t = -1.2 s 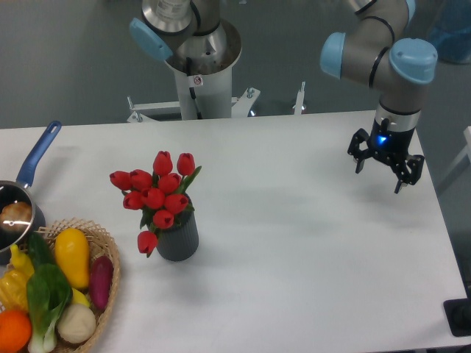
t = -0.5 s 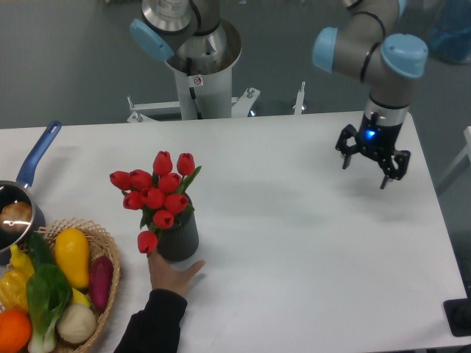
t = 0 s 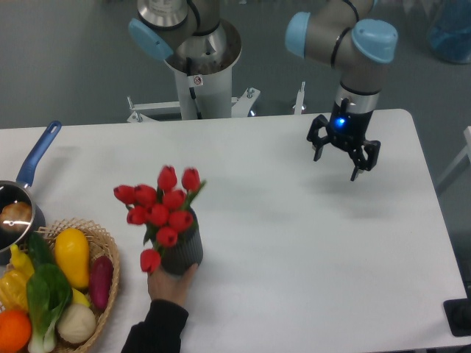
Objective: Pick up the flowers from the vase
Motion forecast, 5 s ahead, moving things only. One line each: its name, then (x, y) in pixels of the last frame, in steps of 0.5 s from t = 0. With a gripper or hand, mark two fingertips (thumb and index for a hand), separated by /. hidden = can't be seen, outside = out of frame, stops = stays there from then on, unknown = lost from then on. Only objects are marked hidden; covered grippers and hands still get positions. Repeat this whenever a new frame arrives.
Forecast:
bunch of red tulips: (162, 213) (167, 235) (166, 234) (166, 234) (166, 234) (166, 235) (166, 232) (166, 217) (165, 202) (197, 178) (245, 157)
dark grey ribbed vase: (181, 241) (185, 254) stops
human hand: (197, 265)/(158, 257) (197, 283)/(160, 271) outside outside outside outside outside outside outside outside outside
gripper: (351, 176)/(317, 159) (304, 193)/(268, 173) (264, 212)/(229, 185) (212, 227)/(181, 194) (205, 240)/(174, 205) (184, 250)/(165, 225) (176, 238)/(176, 238) (173, 226)/(173, 226) (171, 207)/(171, 207) (199, 186)/(199, 186) (240, 172)/(240, 172)

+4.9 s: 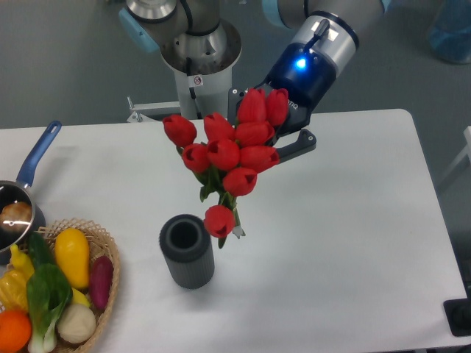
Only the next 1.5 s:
bunch of red tulips: (228, 157) (303, 159) (358, 173) (381, 183)
gripper: (239, 173)/(239, 173) (311, 172)/(311, 172) (367, 183)/(367, 183) (394, 180)/(394, 180)

